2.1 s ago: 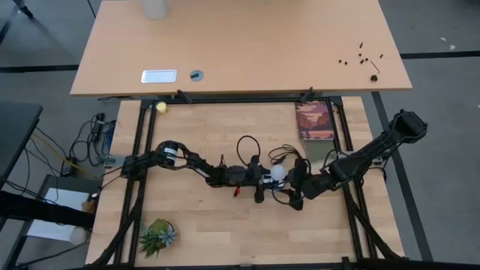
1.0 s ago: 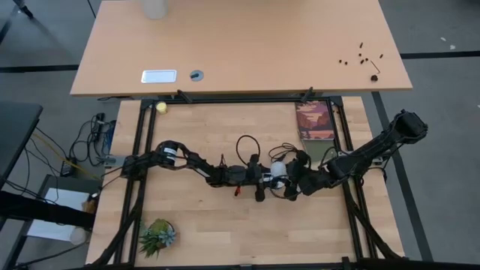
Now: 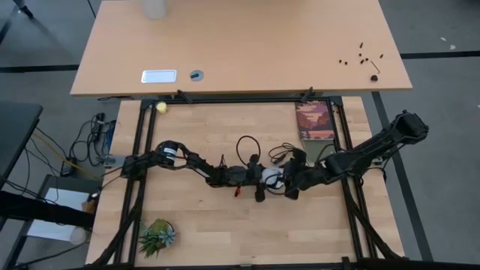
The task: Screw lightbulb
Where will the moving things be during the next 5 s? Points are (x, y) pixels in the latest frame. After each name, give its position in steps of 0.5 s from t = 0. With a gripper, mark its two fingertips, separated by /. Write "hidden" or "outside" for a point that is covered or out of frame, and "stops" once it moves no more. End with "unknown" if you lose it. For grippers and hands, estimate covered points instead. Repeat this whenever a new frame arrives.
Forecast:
white lightbulb: (271, 175) (267, 162) (265, 160) (266, 160) (270, 151) (271, 146) (271, 140) (263, 142) stops
robot's left gripper: (276, 174)/(277, 183) (276, 174)/(277, 182) (275, 172)/(277, 180) (274, 172)/(276, 181) (265, 165)/(267, 178) (261, 158)/(264, 172) (249, 147)/(254, 160) (233, 147)/(238, 158) (213, 140)/(218, 151) (200, 144)/(204, 156) (199, 154)/(200, 157)
robot's right gripper: (276, 178)/(279, 167) (272, 174)/(274, 163) (266, 172)/(269, 163) (267, 167)/(268, 163) (275, 156)/(277, 152) (277, 148)/(279, 144) (274, 147)/(277, 144) (272, 148)/(276, 142) (280, 155)/(283, 147) (292, 164)/(293, 156) (296, 155)/(297, 151)

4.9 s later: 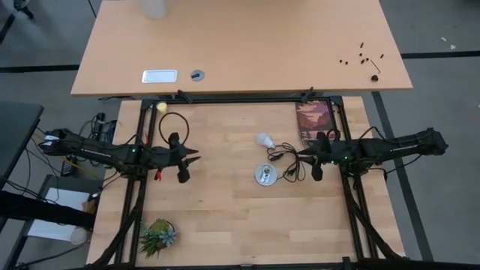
robot's left gripper: (199, 151)/(200, 157) (198, 159)/(198, 160) (196, 167)/(196, 167) (195, 167)/(195, 167) (193, 159)/(193, 159) (195, 157)/(195, 158) stops

